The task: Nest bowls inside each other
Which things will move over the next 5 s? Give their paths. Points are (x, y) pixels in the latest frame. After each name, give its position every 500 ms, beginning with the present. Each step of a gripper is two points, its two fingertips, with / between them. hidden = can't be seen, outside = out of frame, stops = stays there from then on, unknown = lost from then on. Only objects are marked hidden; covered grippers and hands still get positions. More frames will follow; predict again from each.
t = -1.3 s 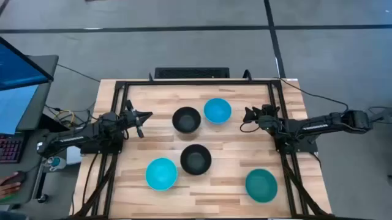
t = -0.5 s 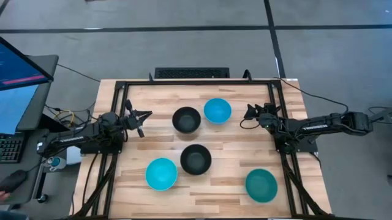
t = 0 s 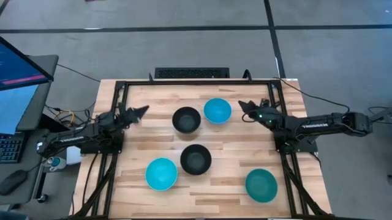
robot's left gripper: (148, 105)/(148, 105) (142, 104)/(142, 105) (153, 108)/(153, 109) (154, 103)/(154, 103) (155, 104)/(155, 105) (159, 107)/(159, 108) (165, 116)/(165, 116) (174, 125)/(174, 126) (175, 125)/(175, 126) (175, 127)/(175, 128) (183, 135)/(183, 135)
robot's right gripper: (237, 100)/(241, 103) (232, 93)/(239, 84) (261, 128)/(269, 120) (264, 159)/(270, 153) (264, 161)/(274, 156) (243, 139)/(250, 135) (247, 145)/(251, 141) (263, 163)/(267, 153) (262, 179)/(268, 169) (264, 175)/(272, 167) (267, 171)/(272, 166)

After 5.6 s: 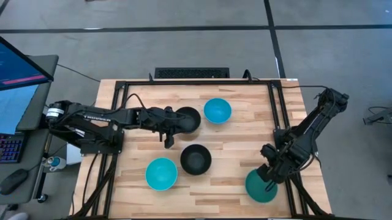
dark green bowl: (261, 185) (261, 185) (261, 185) (257, 175) (246, 168) (235, 161) (219, 153) (203, 156) (198, 161) (200, 159) (203, 155)
robot's left gripper: (185, 130)/(185, 130) (185, 128)/(185, 129) (185, 127)/(185, 128) (185, 129)/(185, 129) (185, 130)/(185, 130) (184, 131)/(184, 132) (172, 128)/(172, 129) (160, 126)/(160, 126) (155, 124)/(155, 124) stops
robot's right gripper: (264, 171)/(271, 165) (262, 178)/(271, 171) (260, 175)/(266, 170) (266, 167)/(267, 167) (265, 168)/(268, 167) (253, 160)/(253, 160) (231, 145)/(231, 145) (209, 144)/(209, 144) (207, 151)/(208, 151) (211, 153)/(212, 152) (209, 146)/(211, 145)

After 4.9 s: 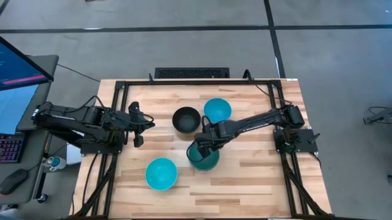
turquoise bowl: (161, 174) (161, 174) (161, 174) (161, 174) (161, 174) (161, 174) (161, 174) (161, 174) (164, 167) (168, 159) (175, 152)
robot's left gripper: (155, 124)/(155, 125) (155, 125)/(155, 125) (155, 123)/(155, 124) (159, 132)/(159, 133) (150, 161)/(150, 162) (154, 163)/(154, 163) (155, 156)/(155, 158) (153, 158)/(154, 163) (154, 162)/(154, 164) (162, 154)/(162, 154) (177, 137)/(177, 137)
robot's right gripper: (213, 146)/(215, 145) (209, 144)/(211, 143) (204, 147)/(209, 142) (192, 147)/(200, 141) (206, 137)/(214, 130) (212, 135)/(220, 128) (219, 130)/(226, 122) (219, 129)/(226, 121) (223, 122)/(231, 115) (231, 120)/(239, 113) (242, 103)/(252, 99)

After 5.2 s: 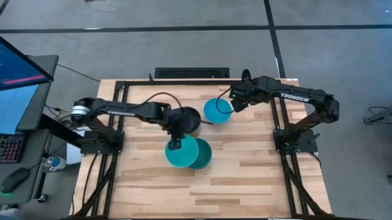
dark green bowl: (196, 153) (196, 153) (195, 153) (191, 150) (190, 149) (189, 149) (188, 149) (188, 149) (188, 149) hidden hidden
turquoise bowl: (182, 150) (188, 145) (192, 148) (189, 146) (189, 146) (188, 147) (187, 147) (187, 147) (187, 147) hidden hidden
blue bowl: (217, 111) (217, 111) (217, 111) (217, 111) (216, 112) (215, 113) (214, 115) (208, 115) (197, 127) (190, 141) (187, 149)
black bowl: hidden hidden (195, 153) (191, 150) (190, 150) (189, 149) (188, 149) (188, 149) (188, 149) hidden hidden
robot's left gripper: (184, 137)/(184, 137) (190, 133)/(190, 133) (193, 135)/(193, 135) (190, 134)/(190, 134) (190, 133)/(191, 135) (193, 131)/(193, 134) (187, 127)/(188, 130) (176, 124)/(177, 127) (159, 126)/(160, 130) (155, 127)/(156, 130) (156, 126)/(157, 130)
robot's right gripper: (245, 101)/(254, 96) (242, 103)/(251, 99) (233, 105)/(241, 101) (227, 108)/(234, 104) (227, 110)/(234, 107) (227, 112)/(229, 111) (225, 110)/(225, 110) (220, 108)/(221, 108) (210, 120)/(210, 120) (199, 132)/(199, 132) (198, 138)/(199, 137)

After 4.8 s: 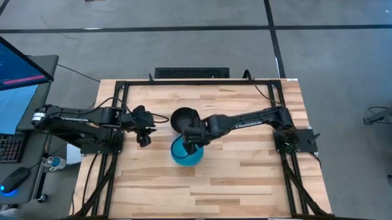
robot's left gripper: (156, 126)/(156, 130) (159, 124)/(160, 127) (159, 127)/(160, 130) (164, 129)/(165, 132) (164, 129)/(165, 132) (165, 128)/(165, 132) (167, 129)/(166, 132) (172, 125)/(171, 129) (174, 126)/(171, 131) (176, 128)/(173, 133) (177, 127)/(177, 127)
robot's right gripper: (199, 141)/(200, 140) (198, 136)/(202, 134) (197, 137)/(199, 135) (197, 136)/(199, 135) (198, 139)/(199, 138) (195, 139)/(198, 137) (196, 125)/(206, 118) (204, 120)/(214, 113) (207, 111)/(218, 105) (227, 105)/(239, 101) (235, 106)/(247, 102)

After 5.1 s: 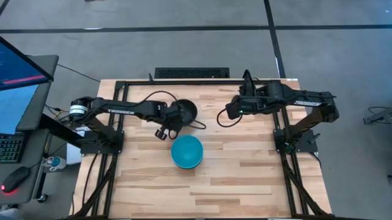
black bowl: (183, 112) (183, 112) (183, 132) (184, 147) stops
robot's left gripper: (176, 124)/(176, 124) (177, 123)/(177, 123) (173, 146)/(173, 146) (176, 164)/(176, 164) (181, 166)/(181, 166) (185, 160)/(185, 164) (186, 153)/(186, 161) (162, 120)/(162, 125) (148, 99)/(149, 101) (150, 97)/(152, 98) (155, 110)/(157, 112)
robot's right gripper: (235, 106)/(247, 102) (236, 104)/(248, 100) (236, 105)/(247, 101) (235, 109)/(247, 104) (235, 109)/(247, 103) (236, 110)/(246, 103) (238, 107)/(249, 99) (278, 125)/(281, 108) (274, 130)/(273, 115) (261, 112)/(267, 104) (263, 108)/(270, 102)

